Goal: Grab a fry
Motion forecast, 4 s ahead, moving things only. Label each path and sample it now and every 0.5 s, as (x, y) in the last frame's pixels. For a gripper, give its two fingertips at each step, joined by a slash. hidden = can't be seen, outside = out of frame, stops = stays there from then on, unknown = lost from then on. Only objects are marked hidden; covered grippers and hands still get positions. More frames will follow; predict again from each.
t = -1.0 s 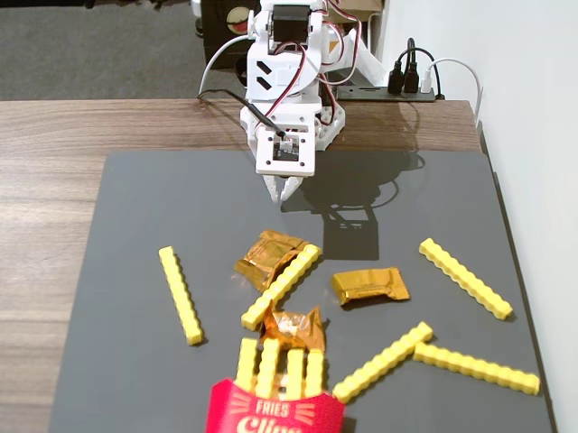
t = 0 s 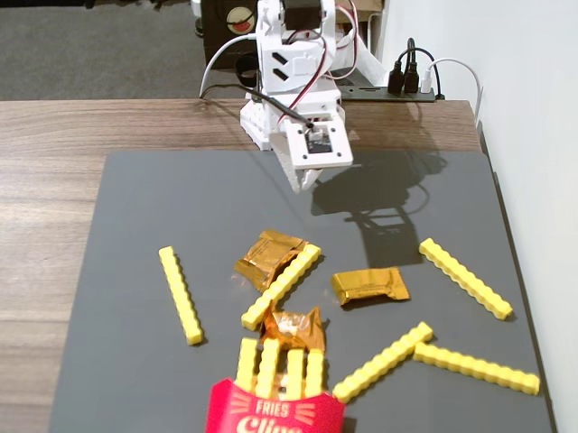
yellow crinkle toy fry: (465, 279) (465, 279) (465, 279) (465, 279) (466, 278) (467, 278) (459, 292) (444, 270) (383, 224)
gripper: (298, 190)/(298, 190) (337, 186)/(337, 186) (369, 202)/(397, 189) (402, 243)/(438, 224) (410, 259)/(438, 244) (418, 262)/(428, 257) (420, 264)/(426, 261) (411, 232)/(418, 229) (365, 183)/(373, 181)

